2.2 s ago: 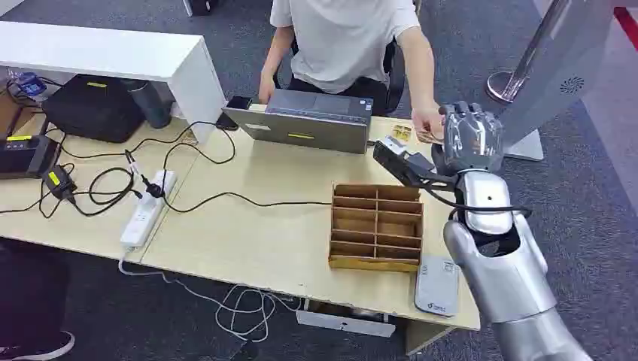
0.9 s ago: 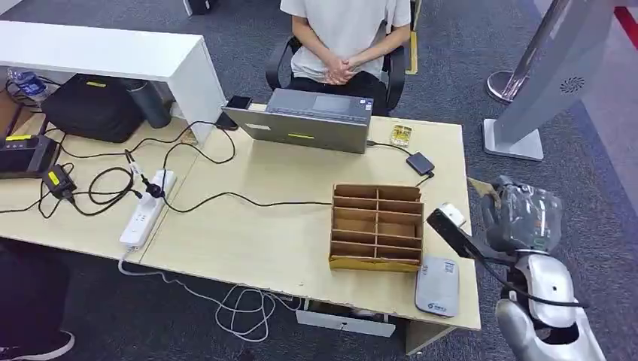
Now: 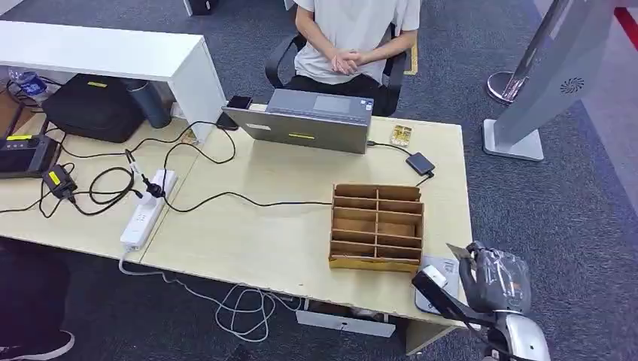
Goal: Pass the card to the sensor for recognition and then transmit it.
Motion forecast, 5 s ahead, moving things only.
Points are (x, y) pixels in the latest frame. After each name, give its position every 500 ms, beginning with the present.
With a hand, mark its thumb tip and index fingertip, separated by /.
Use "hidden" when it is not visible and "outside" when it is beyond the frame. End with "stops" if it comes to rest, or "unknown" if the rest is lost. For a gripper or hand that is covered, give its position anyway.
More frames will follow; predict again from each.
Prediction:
yellow printed card: (461, 253) (450, 267) (462, 221) (464, 193) (430, 145) (400, 114) (392, 98) (402, 131) stops
right robot hand: (464, 260)/(471, 248) (451, 273)/(456, 262) (466, 229)/(472, 217) (468, 201)/(474, 189) (434, 153)/(439, 138) (403, 143)/(406, 110) (389, 165)/(393, 103) (393, 196)/(403, 126) (415, 285)/(430, 220) (418, 295)/(432, 231) (405, 300)/(416, 236)
human hand on the left: (353, 57)/(356, 68) (347, 60)/(346, 70) (342, 74)/(340, 87) (322, 91)/(320, 99) (313, 87)/(310, 97) (307, 85)/(304, 96) stops
human hand on the right: (344, 56)/(332, 64) (339, 55)/(326, 65) (336, 66)/(331, 79) (387, 89)/(387, 106) (407, 113)/(400, 129) (399, 112)/(393, 122) (391, 95)/(398, 100) (406, 123)/(418, 128) (391, 130)/(407, 139) stops

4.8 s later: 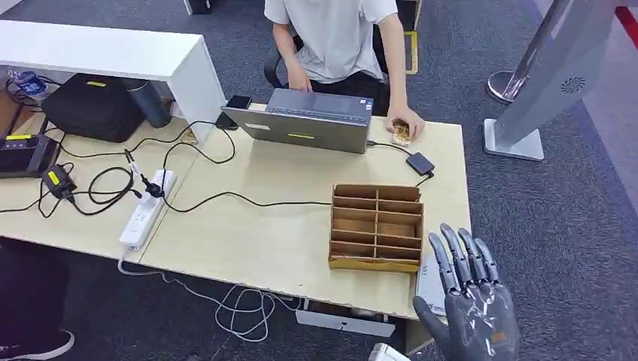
yellow printed card: hidden hidden hidden hidden hidden hidden hidden hidden (394, 257) (392, 246) (396, 206)
right robot hand: (418, 299)/(432, 235) (386, 300)/(392, 237) (370, 288)/(376, 225) (376, 286)/(384, 225) (382, 283)/(391, 224) (388, 282)/(399, 224) (393, 278)/(403, 233) (397, 267)/(403, 245) (398, 261)/(403, 248) (399, 249)/(404, 236) (406, 209)/(412, 194)

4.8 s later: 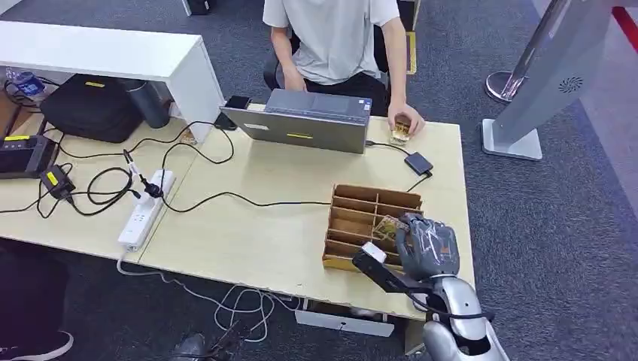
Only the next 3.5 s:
yellow printed card: (390, 229) (404, 172) (415, 125) (406, 124) (399, 127) (403, 131) (400, 131) (398, 131)
right robot hand: (401, 231)/(406, 216) (415, 177)/(421, 160) (424, 133)/(431, 116) (414, 139)/(424, 111) (444, 169)/(470, 104) (547, 211)/(580, 157) outside outside
human hand on the right: (392, 128)/(411, 134) (406, 119)/(400, 129) (416, 114)/(393, 127) (405, 116)/(402, 129) (401, 112)/(409, 116) (402, 119)/(414, 125) (390, 129)/(411, 139) (388, 130)/(407, 139)

